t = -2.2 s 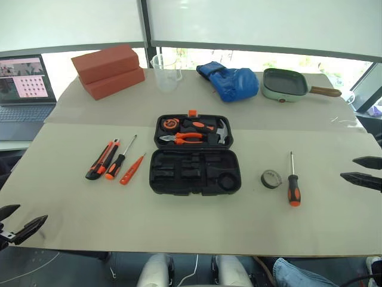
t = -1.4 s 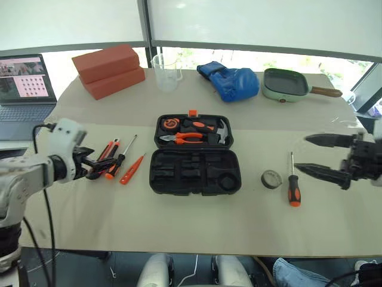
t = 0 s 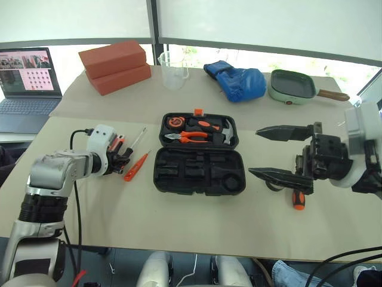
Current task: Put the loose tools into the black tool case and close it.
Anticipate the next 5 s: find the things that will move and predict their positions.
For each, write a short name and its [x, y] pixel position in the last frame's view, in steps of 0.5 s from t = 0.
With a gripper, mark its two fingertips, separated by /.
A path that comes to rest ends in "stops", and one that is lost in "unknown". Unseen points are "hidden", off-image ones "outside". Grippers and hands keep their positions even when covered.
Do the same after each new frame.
black and orange screwdriver: [128, 152] [167, 148] [194, 151] [191, 155] [189, 155] [187, 154] [189, 153] [192, 153] [196, 154] [196, 155] [190, 155]
orange voltage tester pen: [136, 167] [136, 167] [136, 167] [135, 167] [136, 167] [137, 166] [137, 166] [140, 166] [144, 165] [142, 166] [135, 168]
left gripper: [122, 155]/[130, 160] [157, 148]/[163, 152] [182, 149]/[185, 153] [181, 152]/[184, 156] [183, 151]/[185, 156] [185, 149]/[187, 155] [188, 151]/[190, 154] [191, 151]/[193, 155] [196, 152]/[198, 155] [188, 145]/[188, 155] [172, 141]/[167, 164]
right gripper: [255, 133]/[248, 170] [262, 140]/[252, 172] [269, 143]/[257, 172] [273, 142]/[258, 170] [273, 144]/[258, 172] [273, 146]/[258, 174] [273, 148]/[259, 175] [274, 150]/[259, 176] [274, 153]/[259, 178] [288, 165]/[271, 186] [323, 193]/[300, 207]

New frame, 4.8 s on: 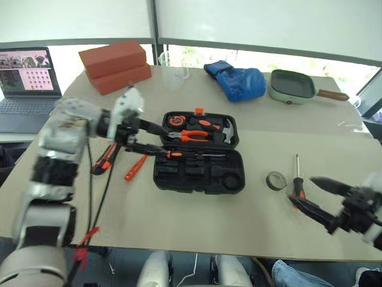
black and orange screwdriver: [299, 186] [294, 182] [296, 184] [293, 171] [253, 133] [217, 156] [211, 158] [209, 158] [208, 159] stops
left gripper: [170, 134]/[168, 153] [174, 151]/[167, 181] [170, 143]/[169, 172] [173, 134]/[176, 164] [156, 154]/[156, 186] [147, 154]/[150, 187] [147, 149]/[152, 181] [150, 147]/[154, 178] stops
right gripper: [310, 179]/[288, 196] [344, 215]/[317, 223] [311, 198]/[286, 200] [302, 179]/[291, 182] [268, 136]/[260, 146] [230, 152]/[228, 162] [223, 153]/[222, 163] [216, 153]/[214, 162] [205, 154]/[204, 158] [203, 157]/[201, 161] [201, 156]/[200, 160]

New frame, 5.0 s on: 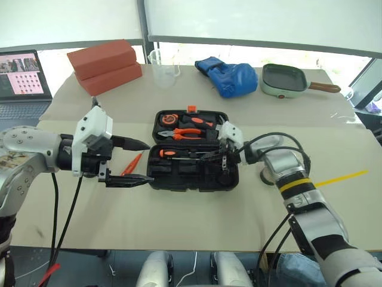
orange voltage tester pen: [131, 167] [130, 167] [134, 166] [132, 167] [134, 166] [135, 163] [131, 163] [165, 134] [184, 161] [176, 164] [177, 163]
left gripper: [150, 148]/[155, 179] [118, 160]/[132, 181] [67, 195]/[89, 207] [106, 174]/[119, 180] [127, 164]/[140, 173] [131, 161]/[137, 166] [127, 160]/[134, 165] [158, 132]/[162, 139] [176, 159]/[178, 165] [169, 161]/[171, 167] [172, 158]/[171, 173]
right gripper: [201, 156]/[200, 160] [222, 139]/[220, 151] [228, 140]/[232, 176] [225, 150]/[225, 187] [220, 157]/[217, 195] [220, 157]/[216, 193] [220, 157]/[217, 194] [232, 158]/[227, 194] [232, 160]/[225, 196] [234, 159]/[224, 192] [233, 157]/[223, 189]

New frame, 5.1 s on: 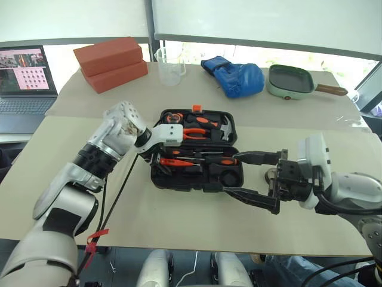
left gripper: [173, 157]/[171, 175] [164, 151]/[165, 157] [167, 157]/[168, 161] [173, 159]/[174, 163] [176, 157]/[177, 162] [175, 149]/[177, 153] [182, 159]/[183, 162] [182, 160]/[184, 163] [170, 152]/[173, 159] [116, 145]/[129, 158] [67, 156]/[90, 169]
right gripper: [233, 156]/[223, 189] [233, 155]/[224, 186] [233, 152]/[224, 183] [233, 154]/[224, 184] [233, 155]/[223, 185] [232, 154]/[222, 184] [232, 156]/[222, 187] [232, 157]/[222, 186] [232, 152]/[222, 181] [228, 151]/[221, 180] [221, 151]/[219, 182]

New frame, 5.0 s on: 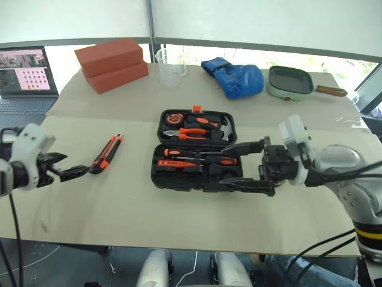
orange and black utility knife: [106, 154] [106, 154] [106, 141] [138, 144] [165, 163] [187, 177] [187, 172] [187, 175] stops
left gripper: [67, 156]/[90, 169] [99, 160]/[109, 166] [99, 147]/[106, 152] [127, 147]/[132, 155] [151, 163]/[153, 172] [170, 174]/[170, 184] [169, 168]/[169, 178] [169, 170]/[169, 182] [169, 166]/[168, 179] [169, 162]/[168, 168] [170, 167]/[168, 172]
right gripper: [221, 151]/[219, 182] [218, 157]/[214, 189] [220, 156]/[216, 189] [226, 161]/[221, 192] [231, 165]/[223, 196] [234, 168]/[225, 198] stops

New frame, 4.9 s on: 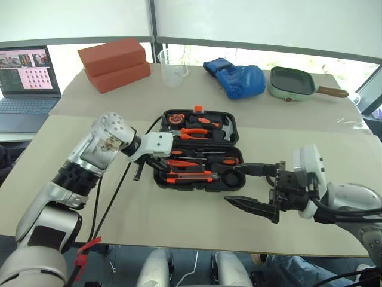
left gripper: [169, 167]/[168, 172] [172, 168]/[170, 172] [192, 166]/[190, 170] [195, 172]/[192, 176] [195, 173]/[193, 177] [192, 174]/[189, 178] [190, 175]/[187, 178] [187, 176]/[184, 180] [184, 154]/[181, 158] [159, 155]/[161, 181] [162, 152]/[167, 182]
right gripper: [233, 168]/[224, 197] [233, 168]/[224, 197] [233, 168]/[224, 197] [234, 170]/[224, 198] [234, 170]/[224, 198] [235, 171]/[225, 199] [238, 173]/[227, 200] [238, 173]/[228, 200] [269, 172]/[253, 194] [330, 184]/[313, 202] [289, 172]/[277, 190]

